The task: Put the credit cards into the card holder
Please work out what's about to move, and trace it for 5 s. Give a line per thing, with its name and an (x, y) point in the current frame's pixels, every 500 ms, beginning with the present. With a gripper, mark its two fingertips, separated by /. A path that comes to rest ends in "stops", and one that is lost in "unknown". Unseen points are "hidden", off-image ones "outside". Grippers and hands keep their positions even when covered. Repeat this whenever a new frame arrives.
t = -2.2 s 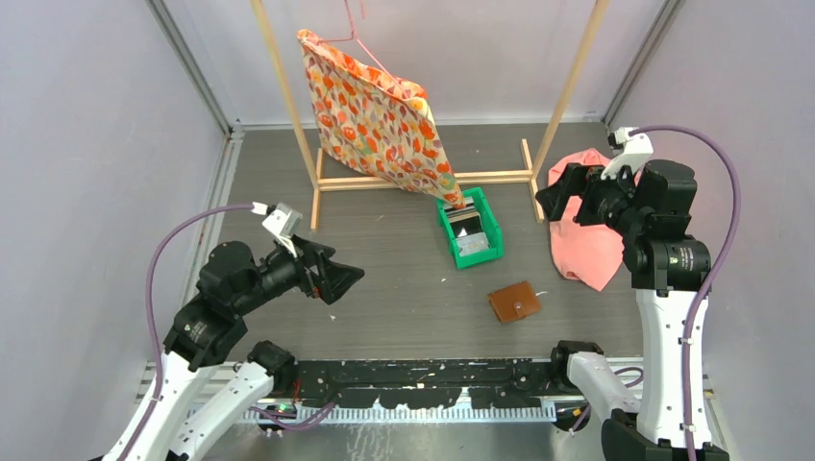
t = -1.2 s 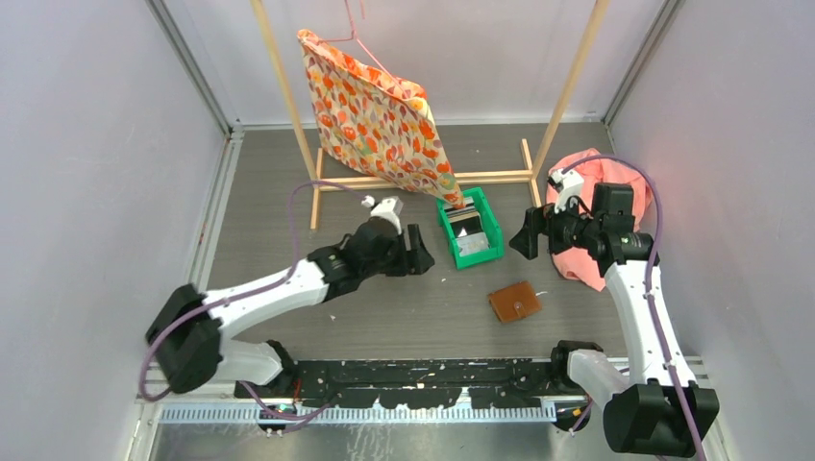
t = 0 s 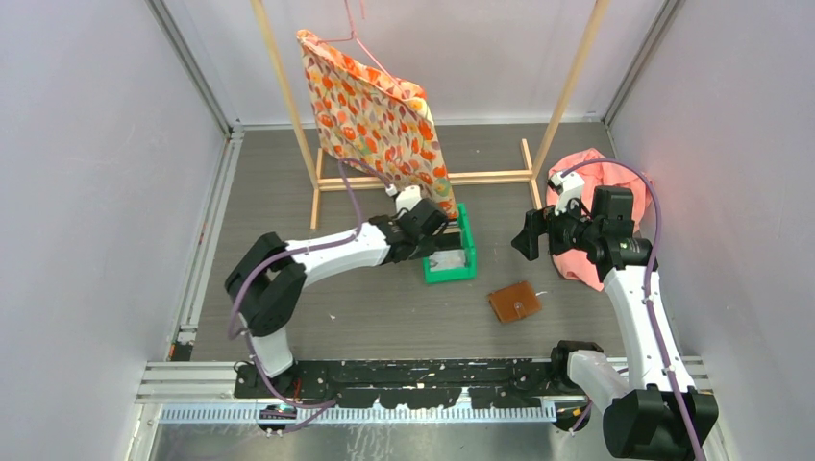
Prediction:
green card bin: (448, 245) (367, 239) (335, 253) (322, 265) (341, 254) (345, 250) stops
brown leather card holder: (514, 302) (514, 302) (514, 302) (514, 302) (514, 302) (514, 302) (514, 302) (511, 305) (504, 310) (472, 306) (449, 304)
robot's left gripper: (423, 247)/(426, 247) (338, 250)/(341, 248) (320, 253)/(323, 251) (293, 275)/(296, 273) (325, 264)/(328, 262) (329, 259)/(351, 250) (416, 297)/(434, 307) (455, 289)/(474, 303) (427, 279)/(444, 296) (402, 294)/(420, 307) (413, 305)/(421, 307)
robot's right gripper: (514, 242)/(544, 229) (513, 242)/(544, 229) (513, 242)/(543, 229) (512, 243)/(541, 229) (512, 244)/(541, 230) (508, 270)/(528, 247) (519, 301)/(526, 279) (526, 292)/(542, 283) (512, 292)/(514, 291) (445, 290)/(451, 262) (462, 311)/(463, 288)

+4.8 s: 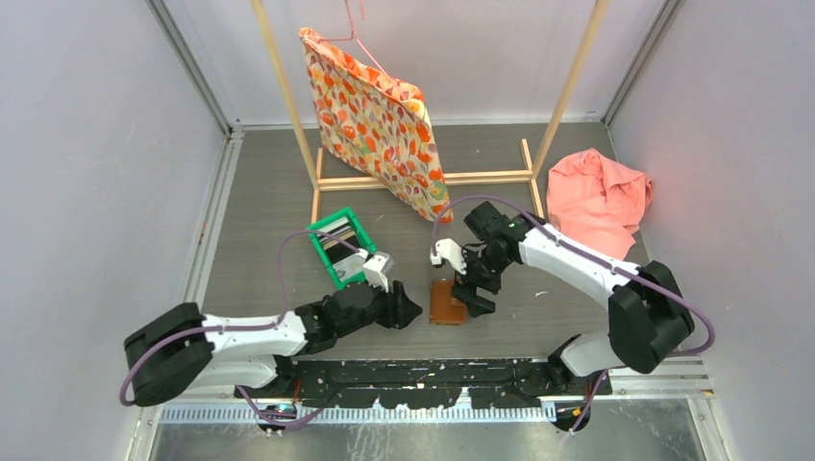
robot's left gripper: (408, 303)/(421, 308) (418, 308)/(425, 308) (421, 306)/(428, 306) (423, 305)/(440, 305) (416, 307)/(436, 305) (415, 305)/(430, 302) (401, 305)/(409, 303) (403, 295)/(414, 294) (420, 299)/(431, 299) (453, 297)/(462, 298) (465, 304)/(472, 304)
robot's right gripper: (471, 314)/(472, 284) (453, 307)/(454, 288) (452, 300)/(452, 297) (451, 284)/(452, 282) (446, 285)/(447, 283) (448, 284)/(448, 282) (457, 283)/(458, 280) (477, 291)/(479, 288) (478, 279)/(488, 266) (466, 273)/(471, 264) (462, 274)/(462, 274)

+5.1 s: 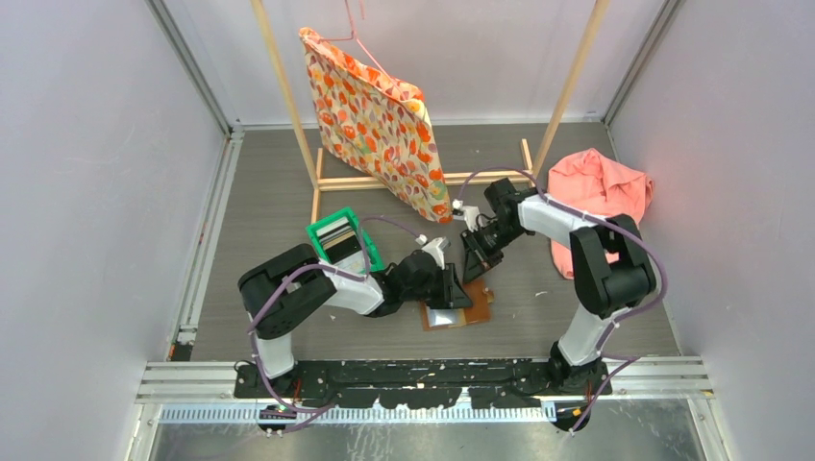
robot's left gripper: (465, 304)/(472, 304) (455, 298)/(464, 299) (422, 309)/(441, 309) (427, 316)/(441, 315) (426, 306)/(440, 305) (428, 310)/(442, 308) (437, 312)/(447, 311) (446, 306)/(455, 304) (462, 299)/(470, 298) (475, 290)/(484, 289) (473, 298)/(482, 297)

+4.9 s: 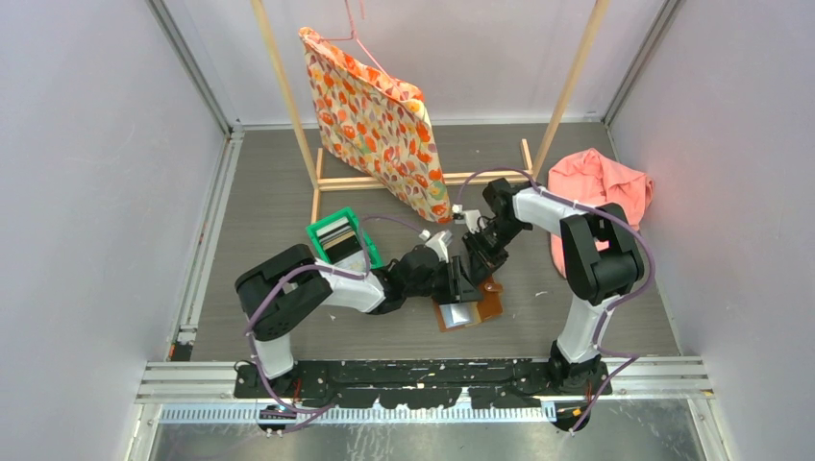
brown leather card holder: (467, 304) (468, 304) (470, 304) (472, 304) (475, 303) (476, 303) (478, 303) (482, 301) (485, 296) (488, 288) (489, 289)
robot's left gripper: (473, 298)/(482, 297) (450, 298)/(464, 298) (439, 312)/(457, 310) (445, 313)/(458, 312) (457, 306)/(467, 305) (447, 308)/(465, 305) (448, 310)/(467, 306) (459, 307)/(473, 303) (463, 302)/(477, 296) (463, 289)/(474, 284) (460, 287)/(474, 282)

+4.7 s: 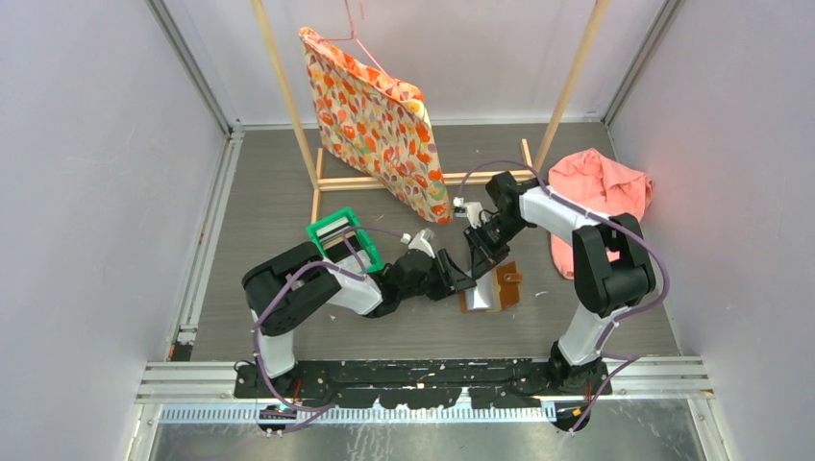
brown leather card holder: (489, 288) (490, 290) (493, 290) (495, 289) (494, 290) (494, 291) (472, 297) (470, 302) (476, 304) stops
robot's left gripper: (464, 287)/(474, 282) (462, 288)/(476, 284) (466, 292)/(481, 288) (467, 295)/(483, 291) (477, 294)/(487, 291) (482, 291)/(483, 291) (458, 294)/(459, 294) (463, 299)/(466, 299) (473, 302)/(485, 305) (479, 306)/(496, 311) (480, 305)/(497, 308)
robot's right gripper: (474, 277)/(475, 276) (491, 290)/(491, 290) (496, 295)/(497, 295) (497, 295)/(498, 295) (498, 296)/(499, 296) (493, 293)/(494, 292) (489, 281)/(491, 280) (480, 294)/(482, 294) (480, 294)/(481, 293) (483, 289)/(485, 288) (486, 282)/(488, 280)

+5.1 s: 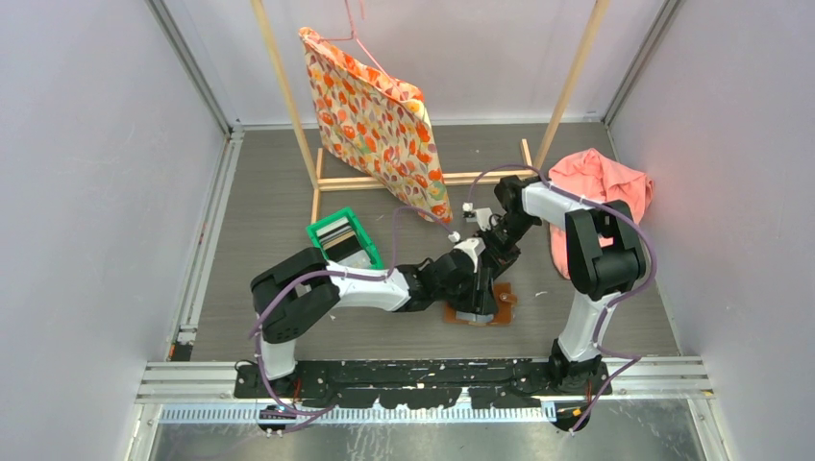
robot's left gripper: (479, 305)/(497, 308) (476, 303)/(494, 305) (476, 303)/(497, 305) (477, 298)/(498, 299) (468, 296)/(488, 296) (467, 298)/(485, 298) (468, 298)/(485, 298) (467, 299)/(486, 298) (466, 299)/(487, 299) (464, 300)/(480, 298) (460, 299)/(476, 297)
robot's right gripper: (486, 282)/(488, 281) (486, 282)/(490, 281) (489, 279)/(493, 277) (492, 277)/(496, 275) (498, 268)/(503, 266) (494, 282)/(498, 281) (490, 292)/(497, 289) (481, 292)/(486, 290) (465, 292)/(469, 292) (465, 289)/(469, 289) (478, 290)/(484, 287)

